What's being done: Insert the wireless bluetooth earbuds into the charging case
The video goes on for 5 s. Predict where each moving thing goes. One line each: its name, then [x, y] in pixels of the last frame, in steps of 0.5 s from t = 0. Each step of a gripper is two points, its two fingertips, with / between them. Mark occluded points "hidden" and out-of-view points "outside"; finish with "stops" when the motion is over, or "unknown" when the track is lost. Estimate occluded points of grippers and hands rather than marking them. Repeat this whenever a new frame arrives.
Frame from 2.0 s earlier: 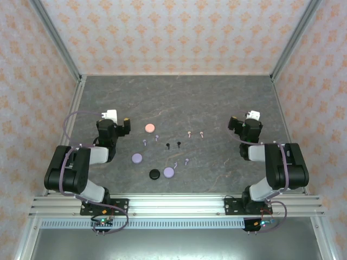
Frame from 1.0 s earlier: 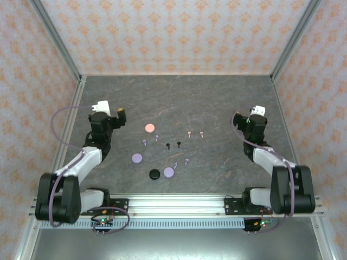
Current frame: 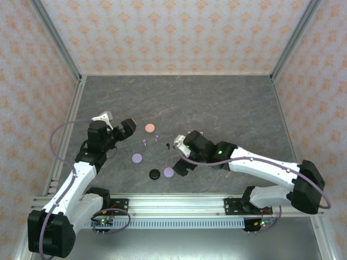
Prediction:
purple charging case: [169, 172] hidden hidden hidden hidden hidden hidden hidden hidden [168, 129] [174, 128]
robot's left gripper: [118, 129]/[132, 122] [118, 129]/[133, 122] [118, 131]/[133, 124] [117, 132]/[133, 125] [128, 131]/[141, 127] [153, 136]/[161, 137] [163, 140]/[168, 141] [166, 140]/[169, 141] [167, 137]/[168, 138] [167, 131]/[168, 132] [173, 129]/[174, 131]
robot's right gripper: [176, 165]/[188, 149] [166, 179]/[171, 160] [169, 181]/[170, 166] [169, 179]/[170, 170] [169, 158]/[172, 149] [168, 144]/[171, 135] [167, 143]/[170, 133] [166, 143]/[169, 133] [167, 148]/[174, 130] [184, 137]/[197, 123] [182, 131]/[191, 120]

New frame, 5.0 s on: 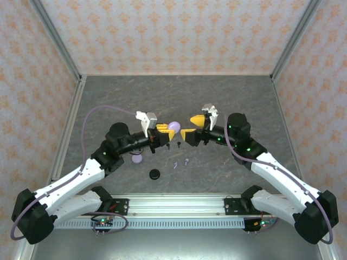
purple charging case: [174, 128] [176, 128] [176, 130] [166, 134] [162, 136] [162, 136] [162, 136] [162, 136] [168, 135] [172, 133] [172, 133]
robot's left gripper: [172, 129]/[174, 131] [176, 130]/[177, 132] [176, 132]/[177, 134] [164, 137]/[166, 139] [160, 139]/[162, 142] [161, 139]/[162, 142] [161, 140]/[162, 143] [161, 139]/[163, 142] [166, 138]/[168, 141] [171, 136]/[173, 138] [171, 136]/[173, 139]
robot's right gripper: [182, 131]/[191, 120] [178, 128]/[187, 117] [178, 121]/[188, 111] [191, 121]/[200, 119] [186, 152]/[194, 152] [184, 159]/[191, 158] [184, 160]/[190, 159] [186, 159]/[189, 158] [183, 132]/[187, 131] [182, 126]/[185, 125] [177, 128]/[181, 127]

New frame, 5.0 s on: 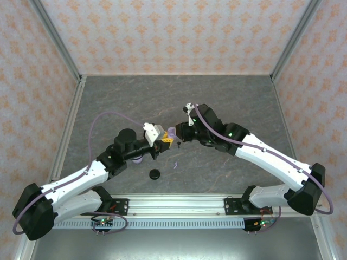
purple charging case: [172, 133] [173, 134] [172, 134] [170, 132] [159, 134] [150, 137] [149, 138] [149, 138] [156, 137] [165, 135] [167, 134]
purple earbud: hidden hidden hidden hidden [162, 134] [153, 136] [153, 137] [152, 138] [159, 136] [168, 134] hidden
robot's left gripper: [171, 136]/[173, 139] [172, 136]/[173, 139] [171, 136]/[173, 138] [171, 134]/[173, 136] [157, 138]/[159, 140] [149, 139]/[151, 142] [148, 141]/[151, 144] [148, 141]/[151, 144] [154, 142]/[156, 144] [165, 137]/[167, 139] [167, 136]/[169, 138]
robot's right gripper: [177, 128]/[181, 127] [175, 129]/[179, 128] [174, 129]/[178, 128] [174, 130]/[182, 128] [181, 139]/[188, 139] [175, 159]/[182, 159] [172, 162]/[178, 162] [174, 163]/[177, 162] [175, 140]/[178, 139] [175, 126]/[177, 124] [168, 129]/[170, 127]

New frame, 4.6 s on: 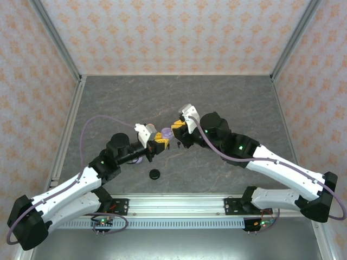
purple charging case: [167, 134] [167, 134] [168, 134] [168, 134] [169, 134] [169, 133] [169, 133] [171, 133] hidden hidden [171, 119]
robot's left gripper: [166, 137]/[168, 139] [168, 136]/[169, 139] [168, 137]/[169, 139] [168, 136]/[170, 139] [169, 137]/[170, 139] [169, 136]/[171, 139] [169, 136]/[171, 138] [170, 134]/[172, 137] [172, 136]/[173, 139] [172, 136]/[174, 139] [168, 124]/[170, 125]
robot's right gripper: [173, 126]/[175, 124] [168, 130]/[170, 128] [167, 130]/[169, 128] [168, 130]/[170, 128] [167, 132]/[170, 129] [167, 135]/[171, 132] [167, 128]/[176, 122] [171, 131]/[184, 124] [165, 133]/[172, 128] [172, 135]/[180, 128] [197, 122]/[215, 121]

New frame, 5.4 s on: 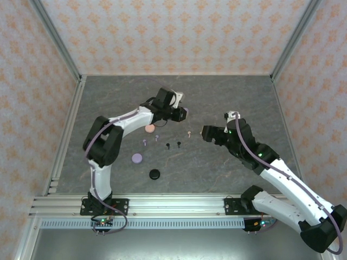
robot's left gripper: [183, 114]/[185, 115] [187, 117]/[190, 117] [182, 118]/[189, 117] [168, 111]/[178, 111] [136, 120]/[148, 117] [116, 129]/[128, 121] [116, 128]/[127, 121] [116, 128]/[128, 121] [126, 127]/[136, 122] [147, 121]/[155, 122] [163, 128]/[169, 132]
robot's right gripper: [206, 128]/[224, 129] [206, 132]/[224, 134] [207, 134]/[225, 135] [202, 138]/[221, 138] [167, 158]/[184, 149] [149, 180]/[160, 165] [151, 181]/[159, 169] [154, 178]/[159, 170] [163, 158]/[168, 150] [173, 138]/[178, 129] [172, 136]/[177, 127]

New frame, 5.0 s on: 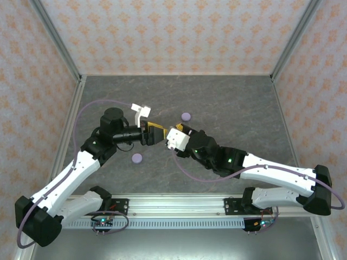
black charging case: hidden hidden hidden [174, 132] [175, 132] [176, 133] [174, 134] [169, 137] [166, 139] stops
robot's left gripper: [163, 128]/[169, 132] [170, 133]/[174, 136] [173, 137]/[174, 138] [172, 134]/[173, 135] [175, 136]/[176, 139] [175, 136]/[176, 138] [174, 136]/[175, 138] [167, 140]/[168, 142] [164, 142]/[165, 144] stops
robot's right gripper: [172, 136]/[177, 127] [172, 136]/[177, 127] [172, 140]/[179, 127] [185, 141]/[199, 123] [179, 139]/[192, 124] [181, 131]/[195, 118] [183, 127]/[197, 115] [186, 126]/[197, 124] [179, 139]/[189, 138] [176, 142]/[183, 141] [176, 143]/[182, 142]

